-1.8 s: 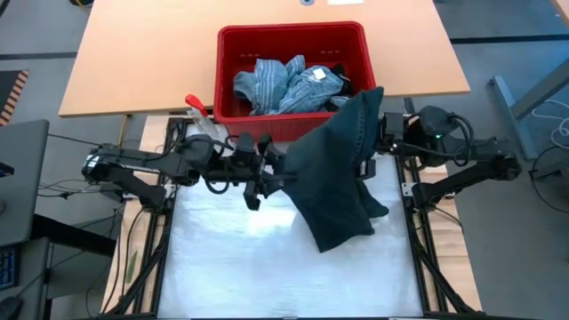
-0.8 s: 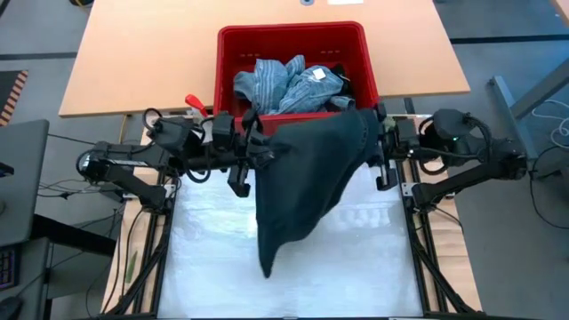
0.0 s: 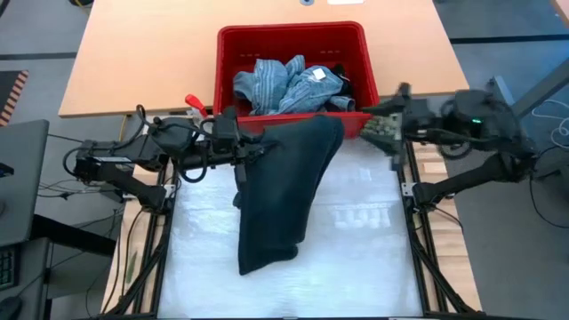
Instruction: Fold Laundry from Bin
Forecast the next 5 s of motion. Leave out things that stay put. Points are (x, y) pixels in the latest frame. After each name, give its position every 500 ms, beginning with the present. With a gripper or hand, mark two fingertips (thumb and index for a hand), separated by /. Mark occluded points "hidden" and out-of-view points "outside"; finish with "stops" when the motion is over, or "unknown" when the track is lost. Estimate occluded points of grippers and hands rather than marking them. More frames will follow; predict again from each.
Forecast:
dark jeans: (282, 185) (281, 186) (277, 188) (276, 188) (284, 185) (283, 187) (283, 186) (281, 183) (280, 179) (280, 175) (286, 140)
robot's left gripper: (276, 140)/(277, 141) (276, 139)/(276, 140) (276, 137)/(277, 138) (270, 130)/(273, 140) (238, 109)/(243, 129) (287, 124)/(290, 145) (289, 131)/(289, 149) (281, 143)/(281, 143) (271, 132)/(271, 132) (272, 130)/(272, 130) (274, 91)/(274, 91)
robot's right gripper: (347, 135)/(350, 112) (304, 141)/(304, 116) (300, 140)/(302, 117) (306, 138)/(306, 137) (314, 143)/(314, 141) (305, 149)/(305, 148) (307, 150)/(307, 148) (309, 152)/(308, 147) (314, 134)/(314, 115) (307, 141)/(308, 117) (305, 90)/(305, 88)

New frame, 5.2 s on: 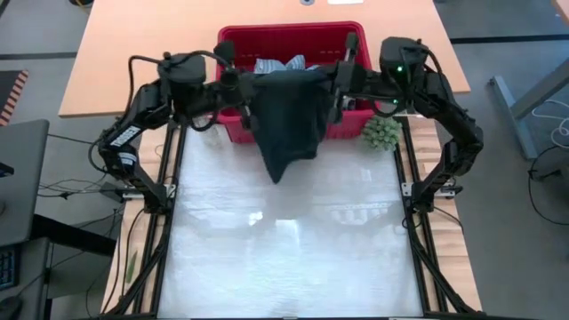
dark jeans: (288, 119) (284, 188) (284, 213) (284, 238) (280, 241) (274, 233) (273, 239) (272, 245) (270, 235) (266, 217) (261, 198)
robot's left gripper: (269, 76)/(269, 76) (273, 180)/(273, 180) (275, 268)/(275, 268) (271, 288)/(271, 288) (270, 237)/(270, 237) (260, 254)/(260, 254) (246, 282)/(246, 282) (247, 291)/(247, 292) (259, 252)/(259, 252) (252, 215)/(252, 215) (249, 186)/(249, 186)
robot's right gripper: (306, 75)/(306, 72) (311, 179)/(311, 177) (323, 274)/(322, 272) (317, 287)/(316, 284) (307, 225)/(306, 223) (315, 186)/(315, 177) (276, 204)/(276, 204) (255, 223)/(255, 223) (254, 222)/(254, 222) (285, 182)/(285, 182) (288, 191)/(288, 191)

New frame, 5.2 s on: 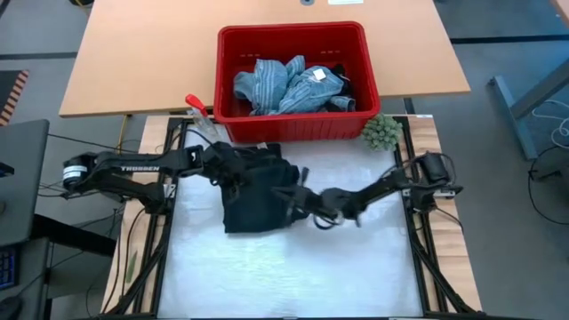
dark jeans: (259, 190) (262, 191) (264, 192) (278, 209) (295, 230) (299, 235) (301, 236) (301, 229) (284, 209) stops
robot's left gripper: (249, 182)/(249, 182) (248, 173)/(249, 176) (246, 163)/(248, 171) (262, 193)/(264, 201) (295, 205)/(297, 213) (302, 206)/(304, 214) (305, 212)/(305, 213) (306, 199)/(306, 199) (294, 186)/(294, 186) (289, 187)/(290, 187) (275, 181)/(283, 190)
robot's right gripper: (267, 185)/(267, 184) (262, 167)/(262, 167) (263, 173)/(263, 173) (292, 215)/(292, 215) (314, 223)/(313, 222) (331, 238)/(331, 238) (333, 244)/(333, 244) (335, 245)/(335, 245) (322, 230)/(322, 230) (316, 212)/(316, 212) (317, 219)/(317, 218)

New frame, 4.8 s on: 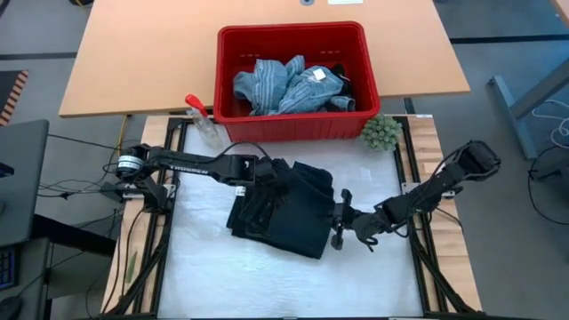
dark jeans: (284, 210) (284, 211) (284, 211) (284, 210) (277, 201) (243, 202) (244, 196) (253, 187) (262, 182) (258, 181) (252, 178)
robot's left gripper: (286, 185)/(289, 190) (269, 185)/(280, 194) (282, 195)/(291, 203) (303, 198)/(303, 198) (289, 183)/(290, 183) (251, 185)/(251, 185) (268, 171)/(268, 171) (276, 152)/(276, 152) (275, 150)/(275, 150) (265, 154)/(265, 154) (233, 163)/(233, 163)
robot's right gripper: (316, 216)/(316, 216) (319, 222)/(319, 221) (319, 222)/(319, 221) (321, 223)/(321, 222) (325, 224)/(326, 223) (316, 215)/(316, 214) (300, 233)/(300, 232) (265, 248)/(265, 247) (243, 224)/(243, 223) (264, 195)/(264, 195) (270, 185)/(270, 185)

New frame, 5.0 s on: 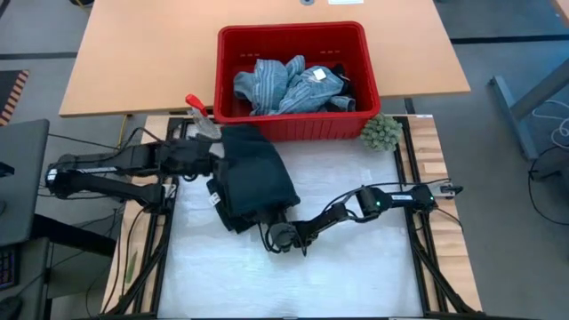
dark jeans: (252, 178) (246, 188) (244, 194) (241, 197) (239, 200) (238, 204) (237, 217) (241, 220) (245, 216) (248, 211) (250, 211)
robot's left gripper: (233, 163)/(233, 163) (221, 187)/(221, 187) (221, 192)/(221, 192) (219, 199)/(219, 199) (219, 201)/(219, 201) (214, 206)/(218, 210) (235, 196)/(237, 203) (240, 238)/(241, 246) (233, 244)/(234, 252) (207, 213)/(210, 221) (208, 185)/(213, 193)
robot's right gripper: (270, 185)/(270, 185) (266, 196)/(266, 196) (262, 209)/(262, 209) (265, 205)/(265, 205) (251, 189)/(251, 189) (257, 213)/(257, 212) (257, 227)/(257, 227) (252, 214)/(252, 213) (236, 196)/(236, 195) (272, 192)/(272, 191) (274, 187)/(274, 187)

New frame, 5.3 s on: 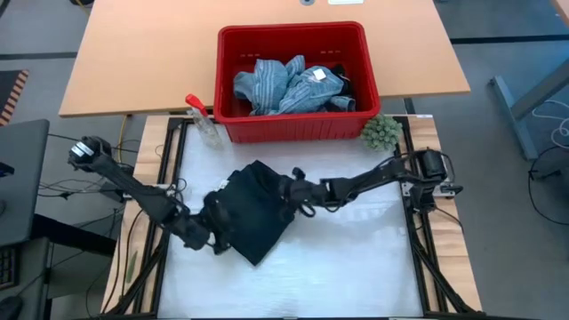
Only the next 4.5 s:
dark jeans: (252, 211) (249, 209) (247, 208) (245, 206) (244, 203) (243, 199) stops
human hand: outside outside outside outside outside outside outside (286, 287)/(297, 284) (310, 278)/(323, 271) (341, 267)/(356, 255)
robot's left gripper: (240, 217)/(242, 226) (252, 181)/(256, 187) (251, 169)/(256, 175) (243, 190)/(246, 198) (232, 209)/(235, 216) (223, 194)/(228, 200) (247, 177)/(251, 184) (270, 186)/(271, 194) (270, 174)/(272, 183) (268, 162)/(271, 171)
robot's right gripper: (271, 198)/(271, 197) (286, 206)/(286, 205) (271, 232)/(271, 232) (266, 196)/(266, 196) (259, 185)/(259, 185) (271, 175)/(271, 175) (292, 91)/(293, 91) (261, 94)/(263, 92) (267, 97)/(273, 84) (306, 89)/(311, 82)

